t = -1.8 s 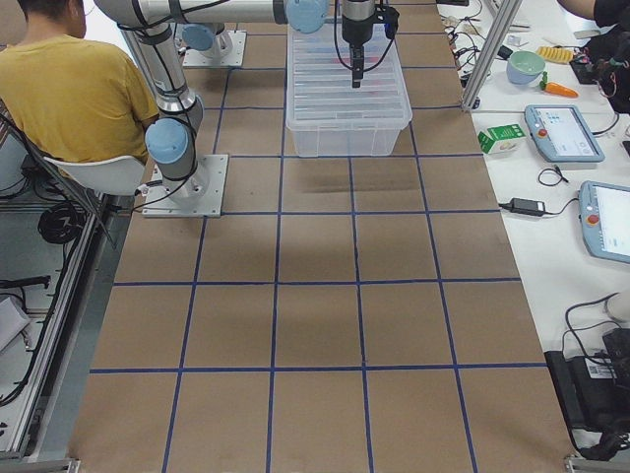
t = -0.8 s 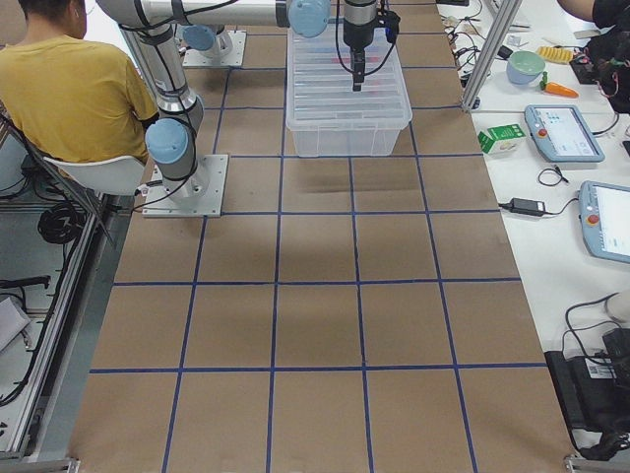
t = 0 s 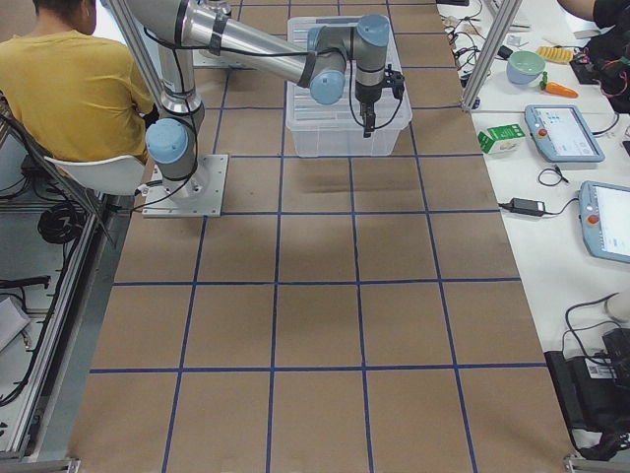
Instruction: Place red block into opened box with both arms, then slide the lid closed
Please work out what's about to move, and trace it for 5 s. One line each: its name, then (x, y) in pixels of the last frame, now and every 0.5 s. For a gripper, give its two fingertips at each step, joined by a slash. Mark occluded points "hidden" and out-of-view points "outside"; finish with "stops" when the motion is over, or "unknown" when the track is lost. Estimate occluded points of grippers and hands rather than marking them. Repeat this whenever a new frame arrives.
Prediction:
clear plastic lid: (348, 71) (348, 71) (348, 75) (349, 80) (349, 87) (350, 93) (351, 98) (351, 101) stops
red block: hidden hidden hidden hidden hidden hidden (351, 11) (350, 21) (349, 30) (345, 37) (343, 41)
robot's left gripper: outside outside/(356, 2) (346, 17)/(359, 25) (342, 26)/(355, 34) (343, 32)/(351, 37) (348, 23)/(353, 26) outside/(358, 0) (356, 13)/(360, 17) (351, 29)/(355, 33) (346, 38)/(349, 42) (344, 40)/(348, 45)
robot's right gripper: (364, 115)/(367, 135) (366, 124)/(369, 144) (367, 131)/(370, 152) (368, 138)/(371, 159) (369, 145)/(371, 167) (370, 154)/(370, 177) (371, 157)/(371, 180) (371, 161)/(371, 184) (371, 164)/(370, 187) (371, 165)/(370, 188) (373, 157)/(372, 181)

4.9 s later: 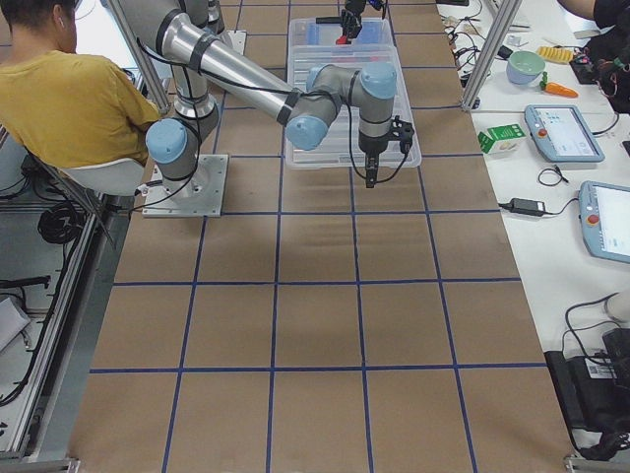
clear plastic lid: (351, 104) (351, 104) (351, 104) (351, 104) (351, 104) (351, 104) (351, 104) (351, 104) (351, 98) (350, 91) (349, 83)
robot's left gripper: (345, 40)/(348, 44) (346, 31)/(354, 40) outside/(359, 6) outside stops
robot's right gripper: (372, 163)/(371, 186) (375, 133)/(375, 157) (360, 82)/(358, 104) (353, 61)/(350, 81) (363, 81)/(361, 102) (370, 137)/(370, 162) (366, 170)/(367, 196) (359, 176)/(359, 201) (357, 171)/(357, 196) (355, 158)/(355, 181) (356, 143)/(355, 166)

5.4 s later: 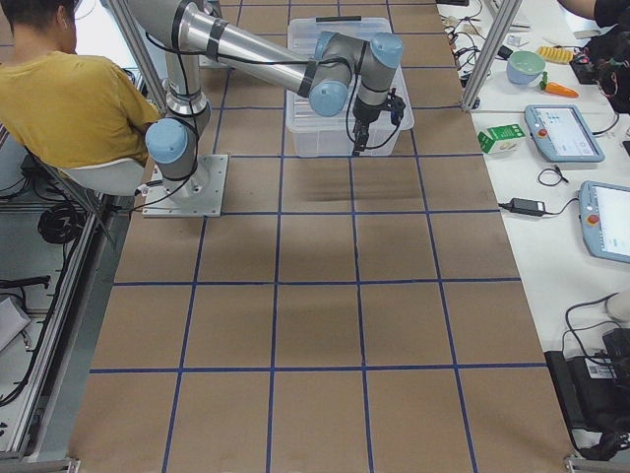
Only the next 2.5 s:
robot's right gripper: (356, 133)/(355, 154) (358, 127)/(358, 147) (368, 116)/(369, 137) (365, 82)/(365, 103) (353, 55)/(350, 75) (351, 54)/(348, 73)

